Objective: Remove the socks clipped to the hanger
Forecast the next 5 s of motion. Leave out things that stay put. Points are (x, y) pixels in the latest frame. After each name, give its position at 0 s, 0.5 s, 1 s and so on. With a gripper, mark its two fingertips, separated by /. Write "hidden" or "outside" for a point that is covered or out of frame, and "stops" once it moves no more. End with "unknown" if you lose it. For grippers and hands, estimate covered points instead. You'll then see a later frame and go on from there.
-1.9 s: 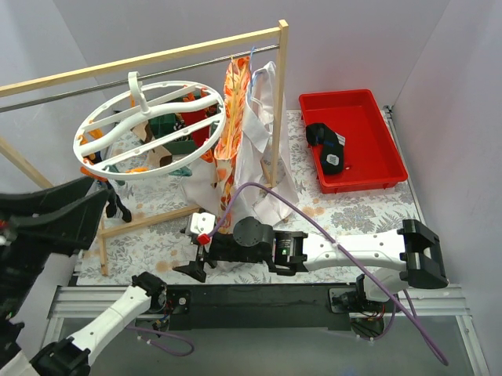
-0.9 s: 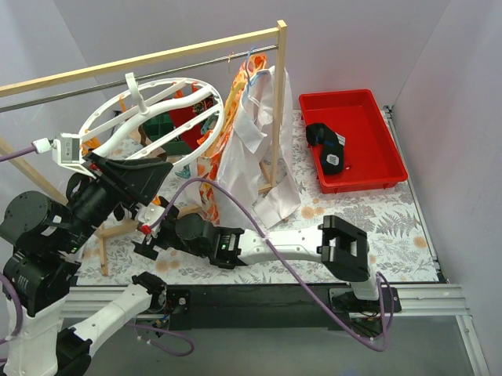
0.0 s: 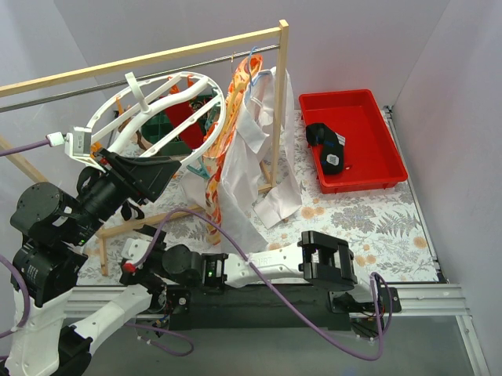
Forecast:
white round clip hanger: (154, 124) (154, 125) (154, 125) (156, 125) (148, 132) (152, 130) (158, 129) (167, 123) (174, 120) stops
black sock with blue lettering: (128, 205) hidden hidden hidden (123, 236) (146, 240) (163, 242) (166, 240) (170, 239) stops
brown and beige striped sock: (133, 135) (133, 135) (133, 137) (145, 147) (118, 162) (114, 175) (129, 180) (135, 171) (146, 165) (139, 172) (143, 172)
red sock with bear: (184, 121) (180, 121) (182, 124) (186, 119) (157, 136) (150, 135) (133, 142) (148, 132) (160, 130) (153, 130) (153, 131)
robot's left gripper: (170, 158)/(177, 160) (172, 160)/(179, 162) (175, 162)/(181, 165) (158, 171)/(164, 175) (97, 211)/(101, 213) (82, 224)/(84, 222) (112, 212)/(118, 206) (126, 191)/(135, 184) (132, 186)/(143, 181) (134, 187)/(147, 182) (133, 187)/(146, 184)
robot's right gripper: (120, 259)/(134, 228) (112, 224)/(131, 199) (110, 212)/(125, 195) (119, 199)/(119, 199) (117, 222)/(117, 222) (150, 244)/(150, 244) (166, 245)/(166, 245) (169, 245)/(169, 245) stops

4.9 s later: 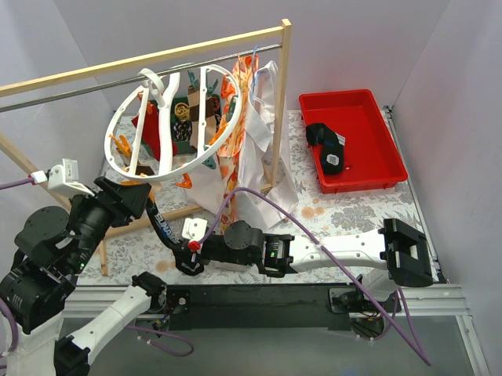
white round clip hanger: (173, 122) (171, 121) (171, 121) (168, 123) (165, 126) (164, 127) (161, 129) (154, 134) stops
black sock with blue lettering: (170, 239) (172, 239) (173, 239) (173, 239) (188, 243) (236, 237) (294, 205) (331, 149) (317, 139) (307, 137) (307, 138)
brown and beige striped sock: (144, 172) (139, 172) (139, 172) (134, 172) (129, 171) (128, 171) (124, 172) (113, 179) stops
red sock with bear: (155, 131) (148, 130) (146, 130) (148, 131) (151, 134) (154, 137) (153, 141) (143, 147) stops
robot's left gripper: (135, 187)/(147, 183) (135, 186)/(149, 183) (143, 184)/(152, 182) (147, 187)/(153, 186) (145, 186)/(149, 185) (139, 184)/(143, 183) (136, 185)/(141, 184) (134, 188)/(139, 187) (137, 188)/(141, 187) (139, 188)/(143, 188) (141, 188)/(145, 188)
robot's right gripper: (172, 244)/(172, 244) (172, 244)/(172, 244) (172, 245)/(172, 244) (173, 244)/(173, 244) (186, 247)/(186, 247) (240, 239)/(240, 239) (305, 187)/(305, 187) (345, 137)/(345, 137) (325, 118)/(354, 117) (306, 158)/(337, 151) (313, 133)/(336, 141)

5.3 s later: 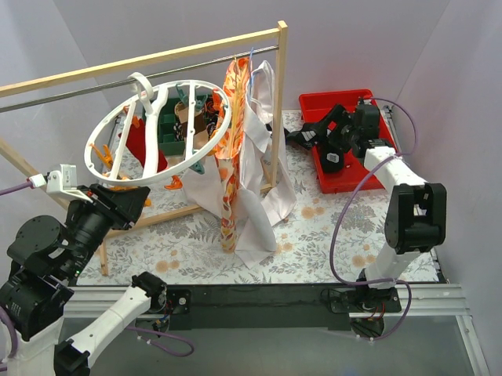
black sock with blue lettering: (307, 138) (307, 138) (307, 138) (307, 137) (324, 135) (346, 134) (358, 133) (352, 133) stops
black sock with white patch: (327, 147) (327, 147) (327, 147) (327, 147) (339, 150) (356, 155) (368, 157) stops
robot's right gripper: (312, 126)/(329, 140) (307, 132)/(319, 149) (308, 134)/(317, 149) (313, 133)/(315, 136) (320, 124)/(320, 124) (373, 105)/(373, 105) (347, 133)/(362, 143) (297, 172)/(319, 172) (237, 252)/(251, 228) (144, 242)/(159, 211) (129, 206)/(147, 181)

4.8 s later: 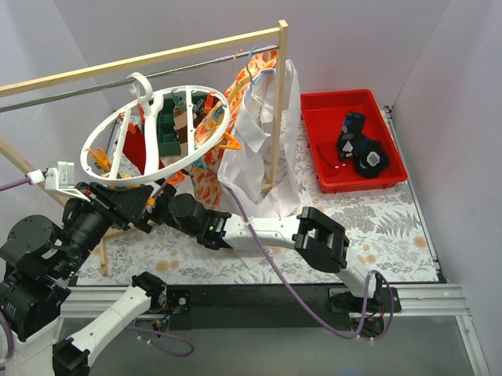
white round clip hanger: (155, 135) (155, 136) (155, 137) (162, 135) (162, 134) (162, 133) (164, 131) (165, 131) stops
brown and beige striped sock: (108, 175) (108, 172) (109, 175) (135, 213) (139, 223) (143, 229) (149, 229) (152, 229) (154, 230) stops
red sock with bear: (140, 149) (138, 149) (136, 151) (142, 158) (129, 162) (125, 164) (135, 162) (133, 162) (123, 178) (129, 168) (130, 170)
robot's left gripper: (146, 185)/(150, 185) (147, 186)/(151, 186) (149, 185)/(152, 185) (141, 190)/(152, 192) (72, 242)/(74, 246) (97, 224)/(100, 216) (104, 203)/(108, 194) (118, 191)/(121, 184) (112, 197)/(115, 190) (116, 191)/(120, 182) (121, 184)/(125, 177)
robot's right gripper: (129, 212)/(147, 185) (120, 208)/(138, 183) (116, 197)/(136, 178) (127, 205)/(127, 205) (126, 223)/(126, 223) (139, 242)/(139, 242) (147, 244)/(147, 244) (149, 243)/(149, 243) stops

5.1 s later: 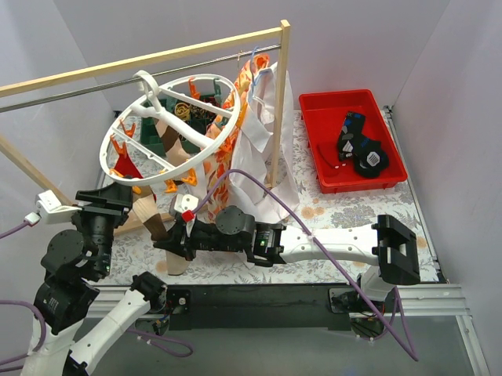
white round clip hanger: (169, 129) (172, 128) (168, 131) (159, 134) (150, 138) (152, 139) (154, 138) (154, 138) (154, 138) (146, 138) (136, 138)
brown and beige striped sock: (158, 230) (162, 230) (202, 250) (263, 227) (323, 203) (347, 138) (340, 144) (343, 140) stops
red sock with bear: (129, 172) (134, 165) (140, 173) (125, 174) (110, 175) (119, 170) (114, 174) (120, 176) (117, 177) (113, 185) (108, 194)
robot's left gripper: (122, 183)/(127, 176) (125, 176)/(127, 173) (120, 176)/(122, 174) (103, 176)/(105, 174) (90, 175)/(93, 172) (100, 172)/(102, 169) (103, 172)/(105, 169) (103, 173)/(106, 171) (104, 175)/(107, 173) (105, 178)/(107, 176) (102, 182)/(104, 180)
robot's right gripper: (153, 243)/(153, 243) (156, 244)/(156, 244) (183, 255)/(183, 255) (255, 242)/(255, 242) (326, 194)/(326, 194) (352, 110)/(365, 112) (311, 121)/(340, 117) (250, 164)/(264, 144) (210, 162)/(220, 141) (191, 140)/(199, 123) (171, 137)/(177, 121)

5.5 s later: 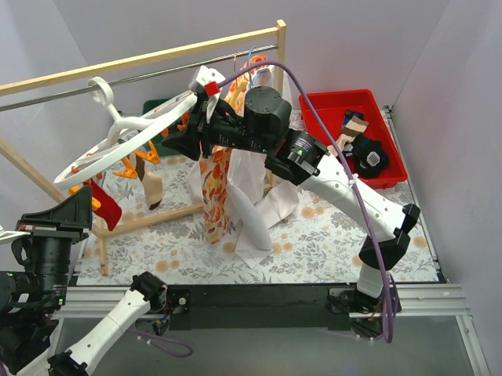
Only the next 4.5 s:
white round clip hanger: (125, 139) (123, 143) (112, 150) (120, 146) (121, 146) (125, 145) (126, 145) (126, 144) (123, 146) (129, 134)
red sock with bear: (104, 204) (96, 221) (77, 207) (114, 229) (92, 229) (98, 230) (102, 229) (112, 232) (127, 239) (151, 247)
robot's left gripper: (85, 188)/(87, 186) (103, 190)/(105, 191) (105, 190)/(107, 192) (120, 186)/(121, 187) (121, 185)/(122, 186) (125, 185)/(126, 186) (129, 185)/(130, 186) (129, 186)/(131, 188) (107, 214)/(107, 221) (78, 230)/(76, 232)
robot's right gripper: (161, 142)/(167, 129) (170, 148)/(180, 134) (201, 178)/(215, 152) (180, 258)/(181, 218) (128, 264)/(133, 230) (109, 252)/(117, 231) (100, 244)/(108, 225) (107, 243)/(107, 243) (127, 259)/(127, 259) (157, 275)/(157, 275)

